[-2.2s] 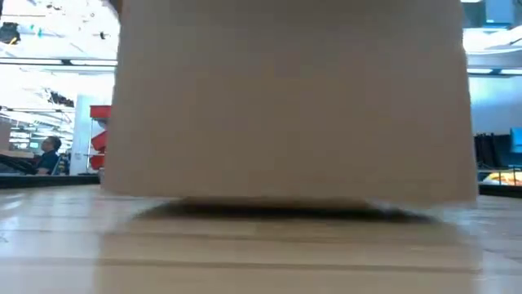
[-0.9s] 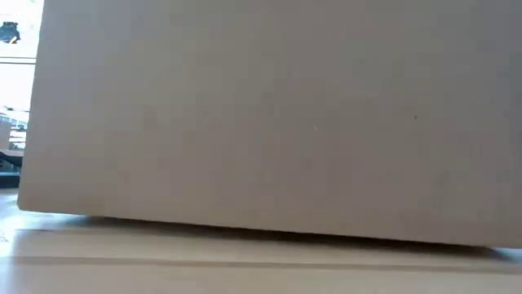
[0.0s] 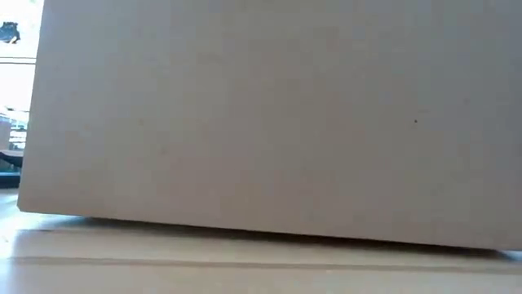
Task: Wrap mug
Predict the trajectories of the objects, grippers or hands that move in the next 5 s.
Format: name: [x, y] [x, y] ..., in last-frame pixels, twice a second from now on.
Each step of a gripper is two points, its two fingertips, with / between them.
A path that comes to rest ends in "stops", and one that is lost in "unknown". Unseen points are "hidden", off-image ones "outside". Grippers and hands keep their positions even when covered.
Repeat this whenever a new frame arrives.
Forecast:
brown cardboard box: [281, 115] [281, 116] [281, 117] [281, 116] [281, 116] [280, 116] [279, 117] [274, 120] stops

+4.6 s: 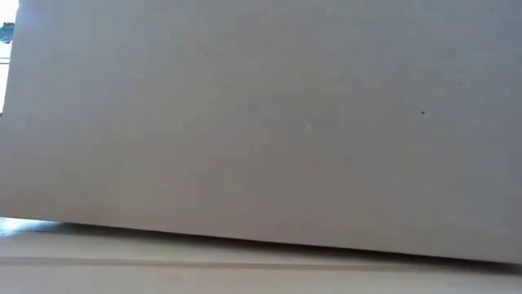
brown cardboard box: [272, 120] [272, 119] [272, 119] [273, 118] [278, 117] [270, 107] [290, 106] [303, 105] [309, 104] [325, 103] [344, 102]

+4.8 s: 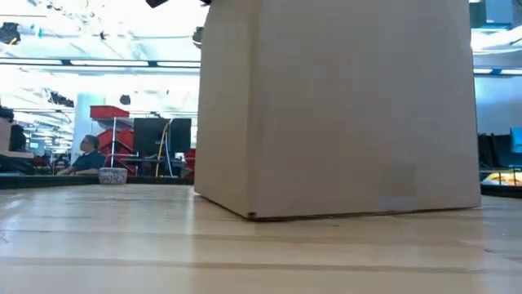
brown cardboard box: [337, 102] [355, 103] [368, 103] [369, 103] [319, 101] [257, 97] [231, 95] [231, 95] [238, 95] [247, 95] [247, 95]
left gripper: outside outside [250, 11]/[250, 11] [252, 7]/[252, 7] outside outside outside outside outside [170, 10]/[170, 10] outside

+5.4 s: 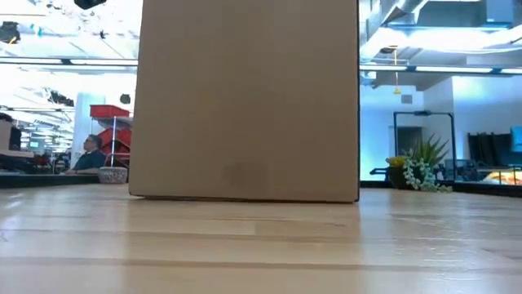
right gripper: outside outside outside outside outside outside [391, 2]/[391, 2] [423, 32]/[423, 32] [403, 84]/[403, 84] [407, 85]/[407, 85] [430, 60]/[431, 62]

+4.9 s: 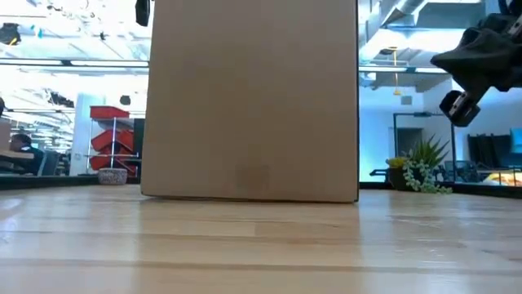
left gripper: outside outside outside outside [155, 13]/[155, 13] [137, 38]/[137, 38] [141, 65]/[141, 65] [142, 65]/[142, 65] [141, 65]/[141, 65] [137, 62]/[137, 62] [137, 62]/[137, 62]

